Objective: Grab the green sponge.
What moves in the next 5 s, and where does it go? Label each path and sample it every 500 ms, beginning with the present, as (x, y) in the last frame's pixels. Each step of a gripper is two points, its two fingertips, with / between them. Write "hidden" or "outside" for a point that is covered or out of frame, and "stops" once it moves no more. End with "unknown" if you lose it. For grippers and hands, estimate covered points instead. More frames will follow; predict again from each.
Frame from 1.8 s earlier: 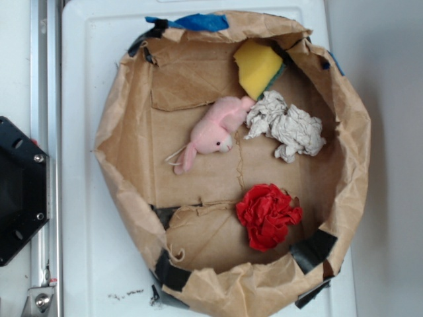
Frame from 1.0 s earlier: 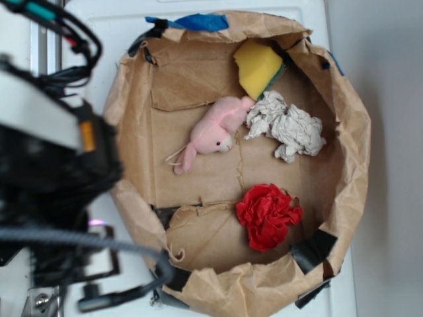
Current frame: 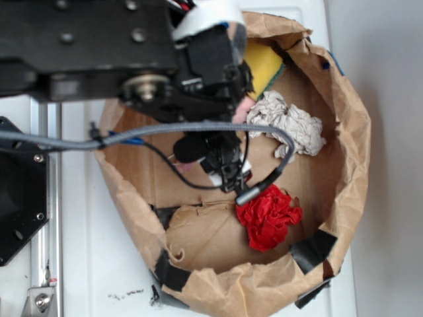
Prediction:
crumpled white paper: (286, 126) (286, 126) (286, 126) (286, 126) (286, 126) (287, 126) (293, 125) (297, 124) (298, 124) (296, 125) (294, 126)
pink plush bunny: (215, 129) (215, 129) (215, 129) (215, 129) (215, 129) (215, 129) (215, 129) (213, 128) (210, 125) stops
black foam microphone cover: (190, 149) (191, 151) (232, 142) (255, 132) (258, 127) (259, 124) hidden hidden hidden hidden hidden
robot's right gripper: (190, 90)/(231, 145) (192, 94)/(230, 150) (223, 82)/(267, 129) (242, 72)/(290, 113) (238, 64)/(287, 101) (238, 59)/(288, 92) (238, 59)/(288, 89) (243, 55)/(294, 83) (243, 56)/(293, 83) (232, 63)/(283, 93) (241, 50)/(295, 75)

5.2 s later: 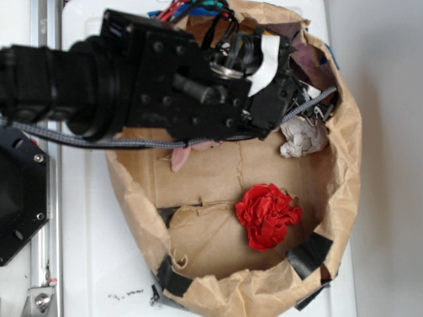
crumpled white paper: (293, 126) (291, 127) (286, 129) (281, 131) (275, 133) (270, 135) (271, 139) (273, 139) (272, 137) (271, 135) (243, 149)
pink plush bunny: (207, 125) (205, 125) (202, 124) (196, 123) (190, 122) (185, 121) (186, 121) (187, 121) (187, 121) (185, 121) (181, 122)
robot's right gripper: (243, 47)/(298, 71) (243, 36)/(299, 58) (235, 39)/(285, 62) (238, 50)/(277, 69) (239, 57)/(269, 74) (238, 57)/(263, 71) (228, 51)/(272, 76) (225, 47)/(276, 77) (235, 51)/(269, 71) (242, 55)/(263, 67) (226, 81)/(241, 96)

